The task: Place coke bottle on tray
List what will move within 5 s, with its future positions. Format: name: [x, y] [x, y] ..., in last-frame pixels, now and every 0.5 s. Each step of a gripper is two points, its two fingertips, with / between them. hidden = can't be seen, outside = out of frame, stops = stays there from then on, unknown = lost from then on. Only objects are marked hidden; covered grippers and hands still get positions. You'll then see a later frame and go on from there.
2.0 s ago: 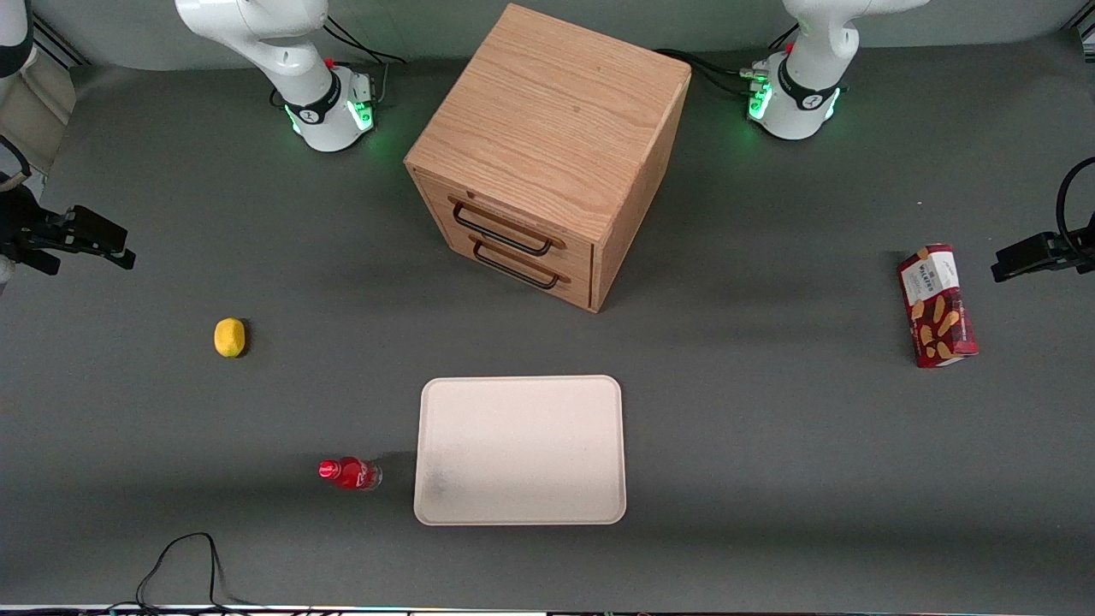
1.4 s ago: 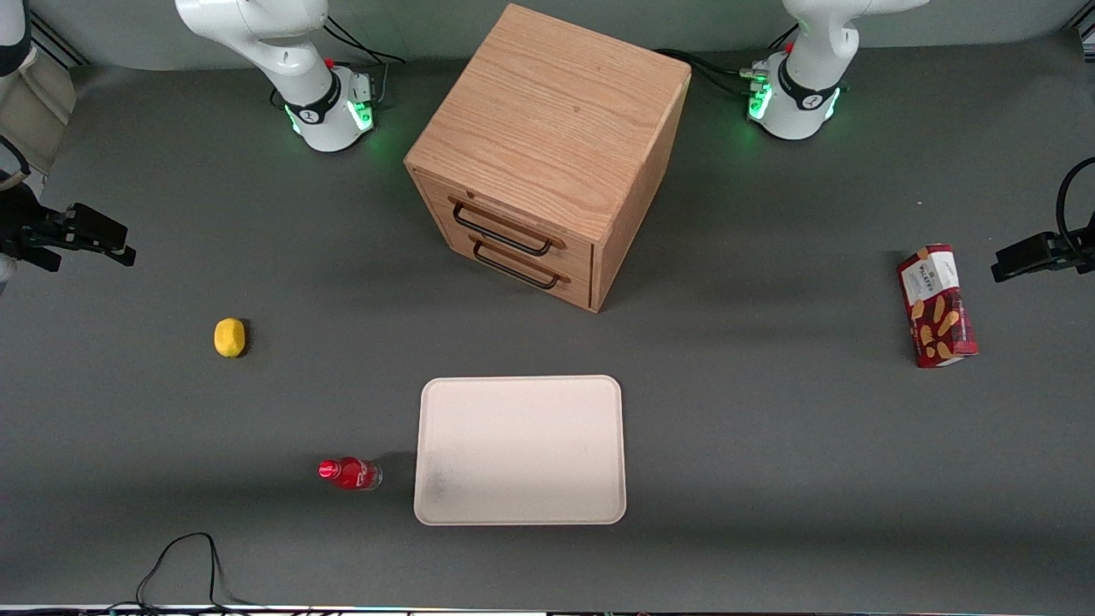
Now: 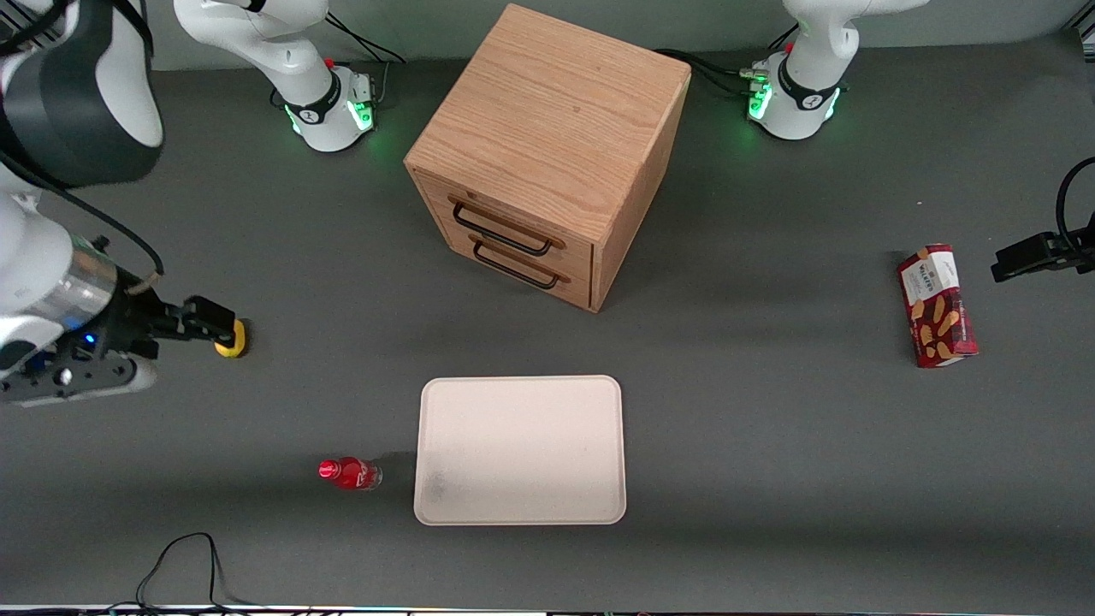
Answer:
red coke bottle: [352, 472] [352, 472] [352, 472] [352, 472] [352, 472] [352, 472] [352, 472] [352, 472] [344, 469] [329, 464] [314, 457]
gripper: [161, 352]/[231, 342] [209, 422]/[278, 410] [221, 443]/[288, 432] [258, 470]/[320, 461] [280, 487]/[338, 479] [295, 482]/[350, 475] [301, 480]/[355, 472] [305, 480]/[356, 472] [324, 478]/[343, 475] [324, 478]/[342, 475] [275, 460]/[296, 457]

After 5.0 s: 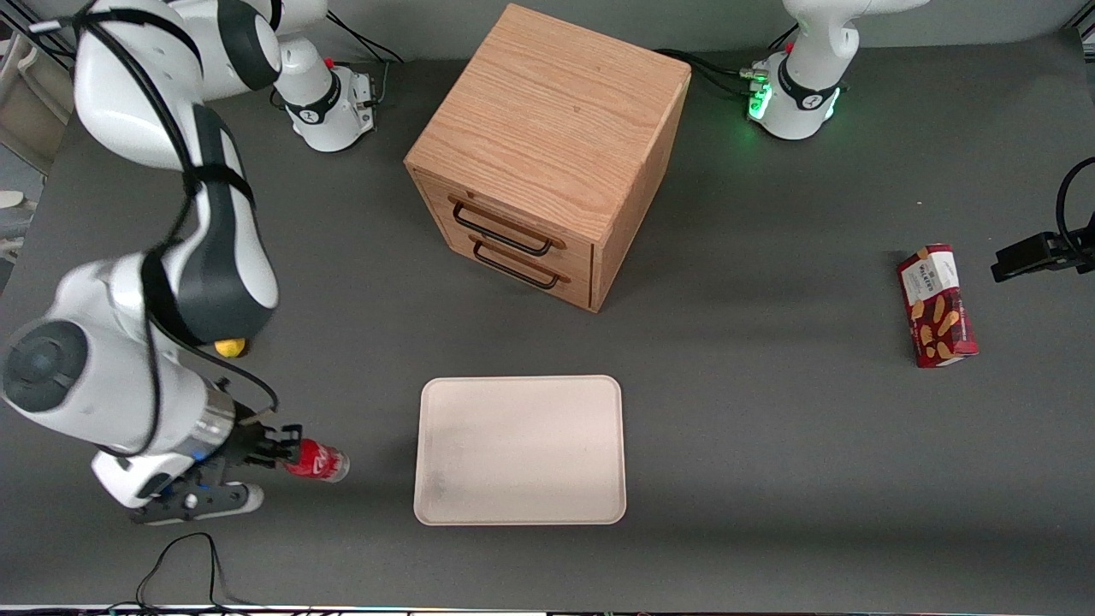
red coke bottle: [315, 459] [296, 426] [312, 406] [371, 418] [411, 434] [423, 455] [433, 474] stops
gripper: [278, 462]/[298, 459] [218, 400]/[241, 396] [276, 399]/[299, 394] [353, 390]/[376, 385] [387, 435]/[407, 431] [404, 462]/[422, 458] [408, 471]/[426, 468] [405, 474]/[430, 470] [361, 450]/[420, 444] [241, 362]/[311, 359] [89, 270]/[158, 270]

